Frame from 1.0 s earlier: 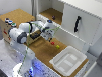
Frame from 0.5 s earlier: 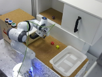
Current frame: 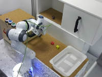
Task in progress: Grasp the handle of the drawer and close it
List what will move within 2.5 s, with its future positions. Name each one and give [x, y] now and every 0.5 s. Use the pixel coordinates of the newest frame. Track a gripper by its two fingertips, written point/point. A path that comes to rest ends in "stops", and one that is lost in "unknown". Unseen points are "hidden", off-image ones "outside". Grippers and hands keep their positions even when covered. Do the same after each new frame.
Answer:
wooden drawer with black handle: [29, 32] [26, 30] [24, 28] stops
gripper: [40, 33]/[40, 33] [35, 31]/[35, 31] [33, 29]/[33, 29] [34, 29]/[34, 29] [38, 28]/[35, 27] [39, 28]/[35, 25]

